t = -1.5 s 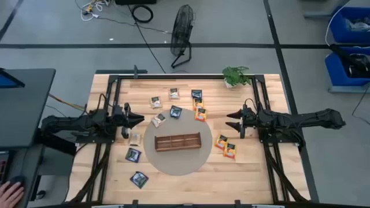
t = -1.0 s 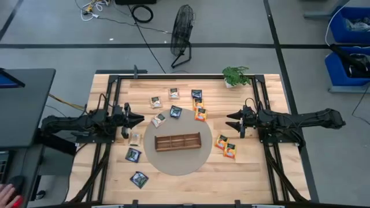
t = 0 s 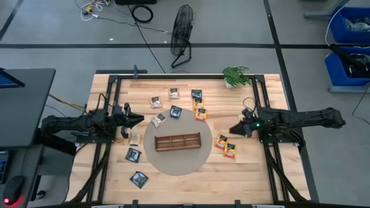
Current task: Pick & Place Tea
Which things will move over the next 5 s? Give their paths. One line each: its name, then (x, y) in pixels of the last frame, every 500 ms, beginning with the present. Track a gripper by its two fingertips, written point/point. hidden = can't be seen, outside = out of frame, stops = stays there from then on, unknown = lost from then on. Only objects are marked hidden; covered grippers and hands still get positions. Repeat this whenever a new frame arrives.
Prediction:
orange tea packet: (230, 151) (230, 151) (230, 151) (229, 151) (229, 150) (228, 149) (227, 147) (225, 146) (224, 146) (223, 146) (221, 145)
robot's right gripper: (229, 133)/(230, 131) (236, 147)/(236, 141) (234, 151)/(233, 143) (230, 151)/(230, 143) (230, 147)/(230, 145) (229, 145)/(229, 145) (224, 139)/(224, 139) (224, 147)/(224, 145) (224, 146)/(224, 137) (222, 146)/(221, 139) (222, 144)/(222, 142)

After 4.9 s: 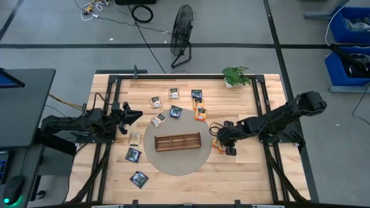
orange tea packet: (223, 146) (212, 141) (202, 135) hidden hidden hidden hidden hidden hidden (191, 136) (191, 136)
robot's right gripper: (222, 144)/(222, 141) (219, 137)/(219, 137) (204, 125)/(204, 125) (189, 126)/(189, 126) (189, 128)/(189, 128) (189, 128)/(189, 128) (189, 129)/(189, 129) (189, 130)/(189, 128) (190, 132)/(191, 127) (194, 145)/(194, 141) (219, 146)/(220, 142)

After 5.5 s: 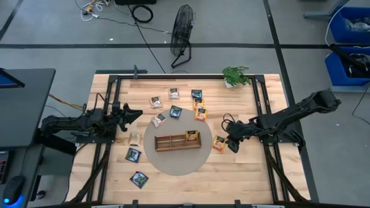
orange tea packet: (219, 144) (219, 144) (220, 145) (220, 146) (216, 136) (198, 132) (192, 135) stops
robot's right gripper: (225, 142)/(227, 138) (224, 144)/(227, 137) (224, 142)/(225, 138) (224, 141)/(224, 141) (220, 135)/(220, 135) (205, 131)/(205, 131) (197, 134)/(197, 134) (196, 139)/(196, 139) (196, 136)/(196, 136) stops

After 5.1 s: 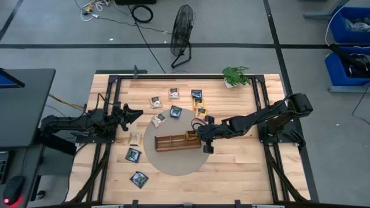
robot's right gripper: (198, 137)/(198, 136) (195, 137)/(196, 135) (194, 137)/(194, 134) (192, 135)/(192, 135) (196, 134)/(196, 134) (197, 131)/(197, 131) (197, 134)/(197, 130) (197, 125)/(198, 121) (203, 111)/(205, 108) (205, 110)/(210, 108) (202, 112)/(207, 110)

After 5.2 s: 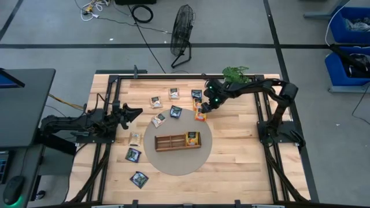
orange tea packet: (201, 115) (199, 117) (200, 115) (199, 115) (195, 125) (193, 134) (193, 138) stops
robot's right gripper: (202, 114)/(207, 111) (204, 114)/(204, 114) (204, 110)/(204, 110) (206, 112)/(206, 112) (202, 119)/(202, 119) (199, 132)/(199, 132) (198, 135)/(198, 135) (197, 137)/(197, 136) (196, 136)/(197, 130) (195, 118)/(198, 112) (200, 102)/(204, 100)

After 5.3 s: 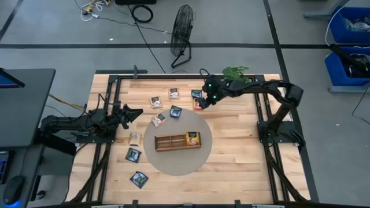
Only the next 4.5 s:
orange tea packet: (198, 105) (198, 105) (198, 105) (197, 106) (196, 107) (196, 108) (196, 111) (197, 118) (195, 128) (193, 137)
robot's right gripper: (199, 106)/(204, 104) (198, 100)/(205, 97) (197, 100)/(204, 98) (198, 103)/(203, 100) (199, 108)/(202, 106) (201, 110)/(201, 110) (201, 106)/(201, 106) (201, 113)/(201, 113) (198, 125)/(198, 125) (193, 131)/(193, 131)

